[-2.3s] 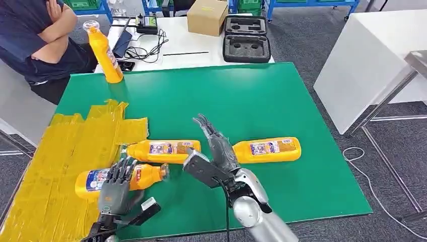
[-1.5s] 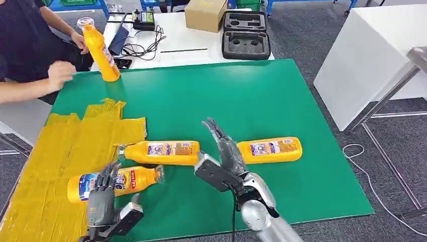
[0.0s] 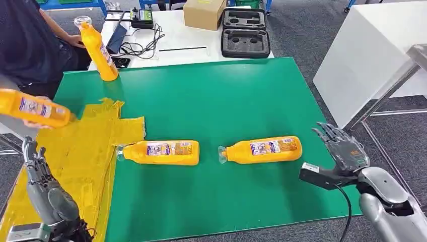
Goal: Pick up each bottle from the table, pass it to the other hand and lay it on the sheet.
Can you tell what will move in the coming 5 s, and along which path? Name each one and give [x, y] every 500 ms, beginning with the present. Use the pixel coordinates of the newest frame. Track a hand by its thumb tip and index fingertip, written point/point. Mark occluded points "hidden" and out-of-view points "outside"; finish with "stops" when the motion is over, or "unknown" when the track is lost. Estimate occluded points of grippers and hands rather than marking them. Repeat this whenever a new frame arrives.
orange detergent bottle: [31, 108] [69, 80] [85, 67] stops
orange detergent bottle: [263, 150] [263, 150] [263, 150] [263, 150] [263, 150] [270, 152] [248, 138] [225, 123] [202, 108] [140, 106] [120, 112]
left robot hand: [53, 193]/[28, 138] [51, 192]/[26, 137] [49, 191]/[22, 137] [45, 191]/[19, 136] [35, 182]/[8, 130] [34, 178]/[6, 126] [63, 168]/[39, 128] [91, 158]/[71, 130] [120, 148]/[104, 132] [137, 140]/[128, 120] [142, 130]/[130, 109]
right robot hand: [316, 168]/[314, 129] [292, 162]/[290, 128] [279, 159]/[276, 128] [273, 158]/[268, 129] [269, 158]/[263, 133] [278, 161]/[274, 140] [254, 153]/[255, 125] [231, 145]/[236, 111] [208, 136]/[218, 96] [166, 132]/[162, 95] [146, 135]/[145, 101]
human hand on the left: [48, 99]/[52, 127] [72, 87]/[80, 105] [80, 84]/[85, 95] [79, 87]/[75, 95] [79, 86]/[75, 94] [57, 100]/[53, 110] [56, 101]/[53, 111] [55, 101]/[52, 112] [54, 102]/[52, 112] [56, 98]/[53, 109] [58, 93]/[55, 104]

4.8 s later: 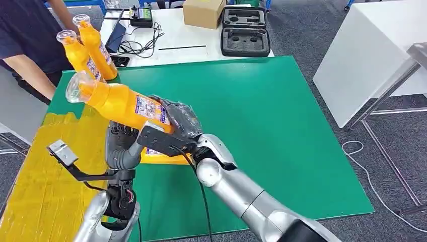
orange detergent bottle: [125, 107] [112, 120] [109, 130] [107, 140] [102, 142] [75, 139] [55, 145] [76, 163] [91, 178] [96, 185] [99, 184]
left robot hand: [144, 132]/[135, 114] [138, 128]/[123, 102] [134, 134]/[127, 113] [131, 139]/[132, 123] [123, 138]/[120, 125] [97, 133]/[84, 121] [74, 151]/[69, 123] [94, 177]/[101, 145] [107, 191]/[116, 162] [109, 197]/[117, 167] [113, 195]/[113, 164]
right robot hand: [151, 130]/[150, 97] [139, 142]/[137, 108] [139, 152]/[134, 117] [139, 161]/[131, 125] [142, 166]/[137, 132] [158, 157]/[158, 125] [177, 144]/[178, 116] [184, 139]/[184, 113] stops

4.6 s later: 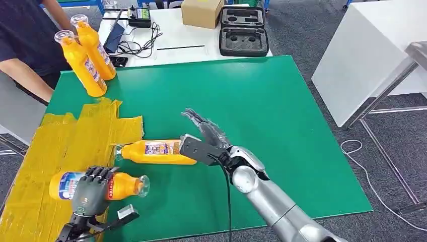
orange detergent bottle: [97, 186] [100, 183] [103, 181] [105, 179] [104, 177] [80, 162] [19, 87] [64, 52] [64, 52] [64, 52] [55, 54]
left robot hand: [109, 198]/[117, 168] [114, 194]/[112, 163] [118, 191]/[107, 159] [104, 185]/[84, 149] [35, 170]/[3, 125] [33, 163]/[3, 117] [39, 158]/[11, 111] [43, 159]/[16, 110] [48, 156]/[22, 107] [52, 153]/[28, 105] [53, 157]/[28, 107]
right robot hand: [182, 138]/[182, 113] [183, 140]/[182, 115] [183, 141]/[181, 117] [184, 145]/[182, 120] [185, 158]/[186, 129] [187, 171]/[185, 134] [183, 157]/[187, 126] [180, 157]/[186, 127] [178, 158]/[184, 129] [175, 160]/[183, 132] [174, 161]/[182, 135]
human hand on the left: [57, 93]/[53, 104] [57, 97]/[55, 108] [57, 101]/[56, 111] [51, 106]/[52, 114] [38, 122]/[38, 130] [70, 145]/[58, 164] [23, 80]/[28, 103] [69, 68]/[79, 83] [63, 79]/[67, 92] [58, 91]/[56, 102] [41, 59]/[37, 71]

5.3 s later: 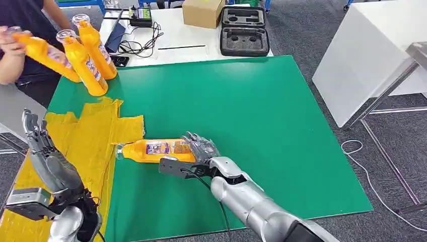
orange detergent bottle: [48, 56] [76, 109] [68, 114] [42, 65] [61, 52] stops
orange detergent bottle: [161, 152] [171, 152] [178, 152] [179, 152] [179, 152] [180, 153] [182, 154] [183, 154] [184, 154] [187, 146] [189, 116]
left robot hand: [52, 160]/[27, 110] [50, 156]/[27, 106] [50, 153]/[27, 103] [50, 150]/[25, 101] [48, 148]/[22, 99] [47, 149]/[20, 100] [45, 153]/[19, 105] [43, 155]/[18, 108] [43, 154]/[17, 107] [65, 143]/[70, 113] [101, 146]/[88, 132]
right robot hand: [173, 162]/[181, 136] [172, 162]/[180, 136] [171, 161]/[179, 135] [171, 161]/[178, 135] [174, 162]/[181, 135] [181, 163]/[188, 136] [193, 164]/[199, 139] [201, 165]/[206, 142] [202, 165]/[207, 142] [208, 159]/[214, 139] [209, 140]/[217, 115]
human hand on the left: [30, 33]/[24, 46] [54, 90]/[45, 101] [45, 90]/[35, 99] [24, 31]/[19, 38] [45, 19]/[44, 26] [44, 20]/[44, 26] [45, 21]/[45, 27] [45, 21]/[45, 27] [47, 21]/[47, 27] stops

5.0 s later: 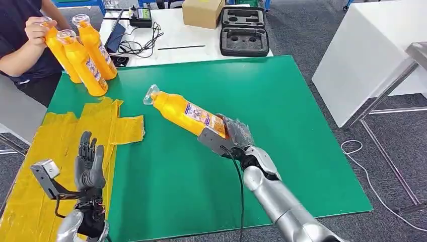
orange detergent bottle: [189, 116] [187, 110] [143, 119] [128, 133] [121, 143] [118, 147] [115, 150] [112, 150] [95, 145] [76, 142] [86, 136]
left robot hand: [101, 146]/[88, 132] [117, 153]/[98, 137] [143, 149]/[129, 134] [143, 147]/[130, 127] [138, 146]/[126, 124] [133, 146]/[121, 126] [128, 146]/[117, 128] [125, 145]/[113, 128] [112, 139]/[100, 126] [95, 139]/[86, 125] [99, 147]/[104, 119]
right robot hand: [209, 140]/[217, 115] [208, 136]/[214, 110] [172, 142]/[177, 115] [159, 155]/[164, 128] [152, 164]/[157, 138] [150, 168]/[155, 140] [147, 171]/[152, 142] [149, 168]/[153, 140] [159, 155]/[162, 126] [178, 135]/[182, 106] [194, 128]/[199, 99]
human hand on the left: [49, 20]/[49, 27] [49, 21]/[49, 27] [49, 21]/[49, 28] [47, 15]/[41, 15] [45, 10]/[36, 4] [44, 8]/[36, 2] stops
human hand on the right: outside outside outside outside outside outside [15, 57]/[12, 63] [13, 52]/[11, 58] [13, 49]/[11, 55] [12, 49]/[8, 55] [12, 52]/[9, 59]

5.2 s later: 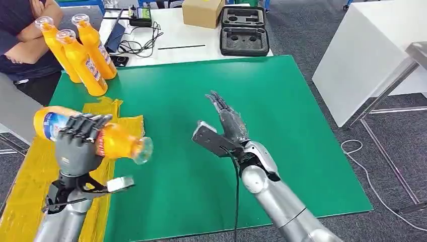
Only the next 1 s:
orange detergent bottle: [89, 134] [109, 137] [111, 140]
left robot hand: [100, 150]/[111, 116] [123, 152]/[135, 125] [124, 154]/[135, 127]
right robot hand: [200, 124]/[206, 96] [209, 124]/[214, 96] [210, 126]/[216, 97]

